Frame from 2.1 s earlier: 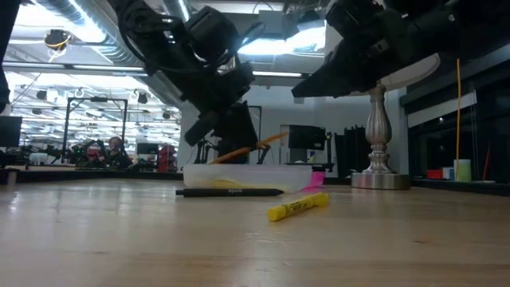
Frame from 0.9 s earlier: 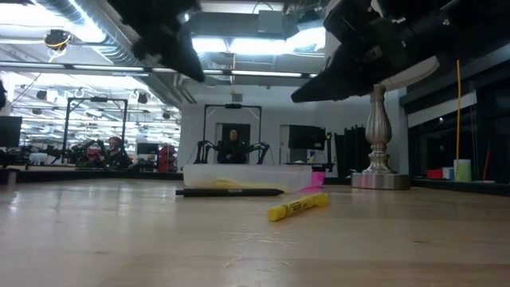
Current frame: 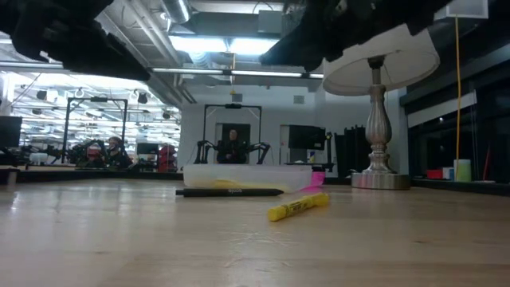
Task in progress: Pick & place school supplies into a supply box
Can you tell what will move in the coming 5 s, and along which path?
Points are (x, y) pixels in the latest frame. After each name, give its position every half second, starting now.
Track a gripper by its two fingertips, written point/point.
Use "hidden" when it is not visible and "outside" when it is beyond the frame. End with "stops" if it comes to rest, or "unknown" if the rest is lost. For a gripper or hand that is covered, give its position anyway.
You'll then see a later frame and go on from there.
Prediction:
black pen: (229, 192) (229, 192) (229, 192) (229, 192) (229, 192) (232, 193) (236, 191) (249, 173) (263, 111) (266, 98) (267, 96)
robot's left gripper: (149, 77)/(149, 77) (147, 81)/(147, 81) (145, 79)/(145, 79) (148, 71)/(148, 71) (151, 63)/(151, 63) stops
robot's right gripper: (261, 59)/(261, 60) (241, 85)/(240, 86) (229, 121)/(226, 121) (237, 152)/(235, 152) (241, 185)/(239, 182) (240, 202)/(238, 199) (245, 205)/(244, 205) (244, 160)/(243, 160) (266, 104)/(265, 105) (271, 64)/(271, 65) (276, 63)/(275, 65)

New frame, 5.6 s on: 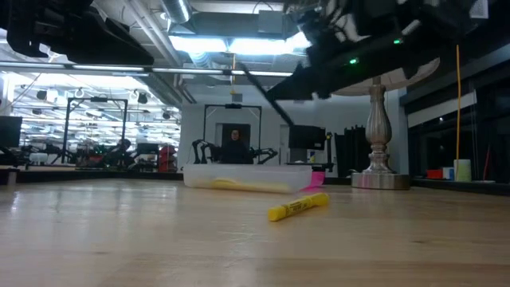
black pen: (267, 94) (244, 140) hidden hidden hidden hidden hidden hidden hidden hidden hidden
robot's left gripper: (152, 60)/(152, 60) (152, 61)/(152, 61) (152, 62)/(152, 62) (152, 61)/(152, 61) (150, 62)/(150, 62) (144, 73)/(144, 73) (127, 95)/(127, 95) (5, 131)/(5, 131) outside outside outside
robot's right gripper: (266, 95)/(266, 95) (244, 140)/(245, 139) (240, 158)/(241, 158) (243, 163)/(247, 162) (246, 126)/(248, 126) (256, 139)/(256, 139) (241, 122)/(241, 122) (218, 89)/(218, 89) (229, 109)/(229, 109) (236, 121)/(236, 121) (237, 121)/(236, 121)

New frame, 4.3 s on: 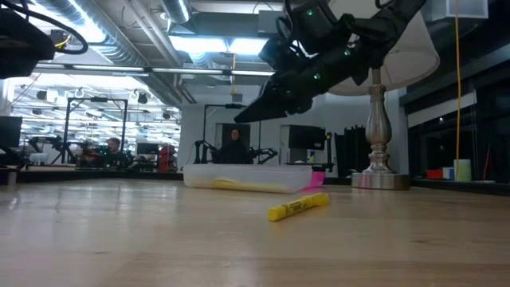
black pen: hidden hidden hidden hidden hidden (46, 163) (87, 152) (154, 134) (184, 112) (214, 90) (236, 92)
robot's left gripper: outside outside outside outside outside (10, 188)/(11, 188) (100, 150)/(101, 150) (154, 136)/(154, 136) (193, 108)/(192, 108) (222, 80)/(221, 79) (235, 90)/(235, 90)
robot's right gripper: (235, 120)/(235, 119) (237, 121)/(236, 121) (237, 122)/(236, 121) (237, 122)/(237, 122) (237, 121)/(236, 121) (244, 125)/(243, 125) (262, 112)/(262, 113) (269, 122)/(270, 122) (284, 106)/(284, 106) (289, 103)/(289, 103) (291, 101)/(291, 101)

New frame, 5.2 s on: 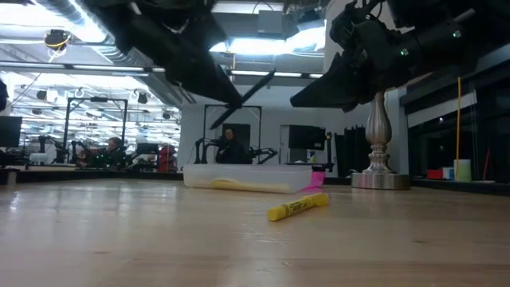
black pen: (243, 100) (248, 134) (245, 150) hidden hidden hidden hidden hidden hidden hidden hidden
robot's left gripper: (241, 102)/(240, 102) (246, 135)/(245, 135) (242, 150)/(241, 152) (245, 150)/(243, 152) (251, 132)/(250, 135) (232, 99)/(232, 99) (202, 66)/(202, 66) (195, 64)/(195, 64) stops
robot's right gripper: (291, 102)/(291, 102) (294, 111)/(294, 111) (294, 121)/(294, 121) (294, 120)/(294, 120) (296, 118)/(296, 118) (295, 115)/(295, 115) (284, 100)/(282, 101) (300, 76)/(291, 80) (295, 116)/(282, 116) (312, 187)/(293, 179) (314, 201)/(296, 193)

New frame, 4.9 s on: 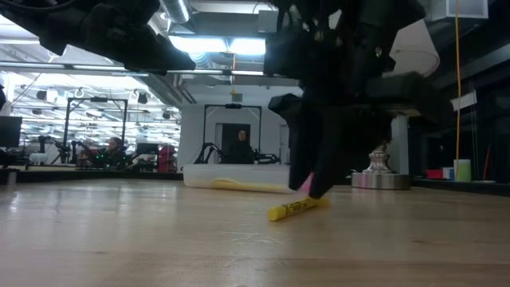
yellow highlighter: (299, 206) (292, 206) (290, 203) (291, 167) (293, 101) (295, 69) (292, 61) (274, 85) (257, 120) (253, 151) hidden
robot's left gripper: (194, 66)/(194, 66) (194, 66)/(194, 66) (194, 66)/(194, 66) (194, 66)/(194, 66) (195, 65)/(194, 65) (195, 64)/(195, 64) (195, 64)/(195, 64) (195, 79)/(195, 79) (192, 90)/(191, 91) stops
robot's right gripper: (312, 196)/(293, 188) (314, 215)/(296, 207) (309, 214)/(305, 212) (306, 181)/(302, 181) (291, 112)/(289, 113) (297, 72)/(296, 73) (291, 62)/(290, 63) (270, 79)/(271, 80) (259, 121)/(260, 121) (256, 160)/(257, 160) (257, 164)/(260, 163)

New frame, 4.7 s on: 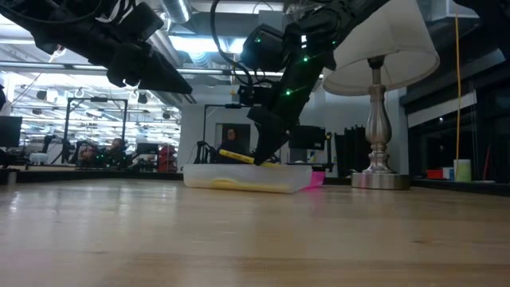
robot's left gripper: (191, 91)/(191, 91) (191, 91)/(191, 91) (191, 91)/(191, 91) (187, 98)/(187, 99) stops
robot's right gripper: (257, 163)/(258, 163) (257, 164)/(260, 163) (276, 135)/(277, 134) (312, 151)/(314, 150) (313, 145)/(314, 144) (322, 135)/(323, 136) (325, 140)/(327, 141) (320, 142)/(329, 147) (322, 143)/(332, 151) (326, 164)/(337, 170) (315, 169)/(327, 174)

